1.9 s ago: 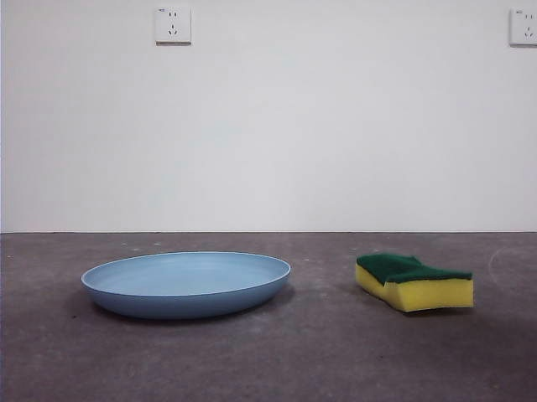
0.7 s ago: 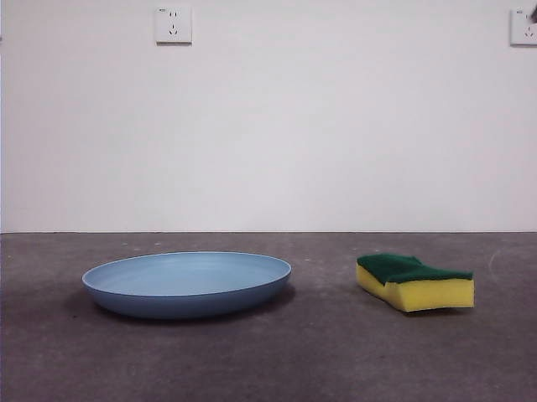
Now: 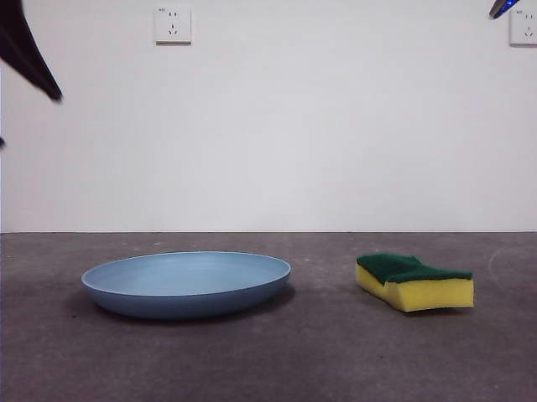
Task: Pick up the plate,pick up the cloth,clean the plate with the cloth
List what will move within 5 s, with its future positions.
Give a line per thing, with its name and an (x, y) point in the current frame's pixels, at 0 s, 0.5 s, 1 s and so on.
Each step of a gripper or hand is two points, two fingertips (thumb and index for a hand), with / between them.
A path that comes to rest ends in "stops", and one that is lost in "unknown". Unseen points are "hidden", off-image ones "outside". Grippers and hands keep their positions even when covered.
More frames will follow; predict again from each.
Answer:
blue plate: (186, 285) (186, 285) (186, 285) (187, 285) (187, 253) (166, 156) (126, 76) (117, 89) (172, 181) (262, 189) (281, 178)
yellow and green sponge: (414, 283) (414, 283) (414, 283) (414, 283) (414, 283) (414, 283) (413, 284) (410, 287) (359, 148) (259, 171) (380, 176)
left gripper: (60, 100)/(3, 145) (97, 208)/(37, 236) (121, 246)/(63, 268) (128, 277)/(88, 286) (117, 248)/(101, 244) (94, 141)/(77, 136) (41, 59)/(24, 57) (34, 68)/(19, 66) (97, 156)/(81, 150) (173, 157)/(157, 149) (190, 155)/(172, 148)
right gripper: (492, 17)/(535, 54) (492, 17)/(535, 54) (492, 17)/(535, 54) (492, 17)/(535, 54) (486, 36)/(535, 74) (444, 100)/(511, 133) (387, 220)/(431, 221) (402, 273)/(420, 274) (361, 136)/(373, 140) (262, 153)/(276, 159) (378, 167)/(389, 168)

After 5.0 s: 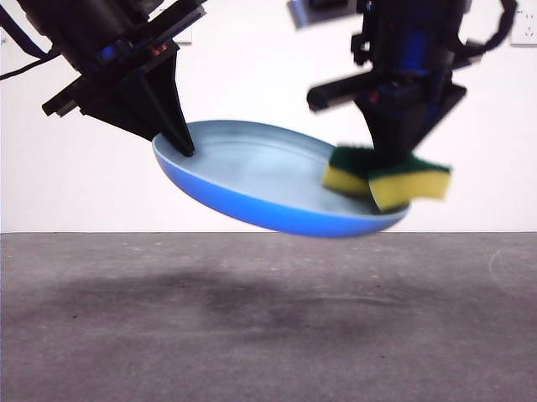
blue plate: (280, 178) (286, 175) (277, 173) (212, 216) (176, 264) (185, 287) stops
yellow and green sponge: (386, 177) (239, 148) (313, 148) (345, 55) (401, 2) (422, 9) (362, 190) (380, 267) (390, 281) stops
left gripper: (190, 155)/(172, 148) (193, 150)/(173, 142) (185, 154)/(167, 147) (139, 181)/(124, 174) (110, 238)/(98, 229) (119, 267)/(100, 265) (139, 136)/(79, 144) (102, 34)/(40, 56) (99, 35)/(37, 54) (67, 8)/(4, 0) (17, 16)/(0, 22)
right gripper: (384, 168)/(396, 169) (232, 139)/(245, 144) (311, 140)/(321, 142) outside outside outside (359, 182)/(371, 182) (368, 255)/(395, 250) (361, 224)/(432, 226) (419, 41)/(426, 39) (444, 11)/(448, 15)

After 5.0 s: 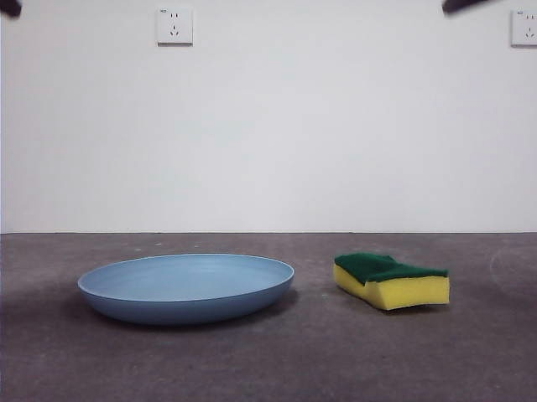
left gripper: (18, 15)/(0, 21) (9, 28)/(1, 38) (5, 34)/(2, 45) outside outside outside outside outside outside outside outside
right gripper: (444, 10)/(447, 13) (451, 41)/(454, 47) (454, 53)/(457, 60) (453, 53)/(457, 60) (453, 53)/(456, 60) (454, 53)/(457, 60) (454, 53)/(457, 60) (454, 53)/(457, 60) (505, 20)/(509, 27) outside outside

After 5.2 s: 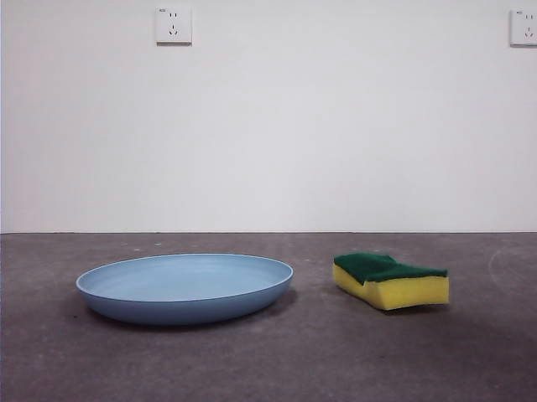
human hand: outside outside (6, 183)/(5, 211) (16, 256)/(8, 284) outside outside outside outside outside outside outside

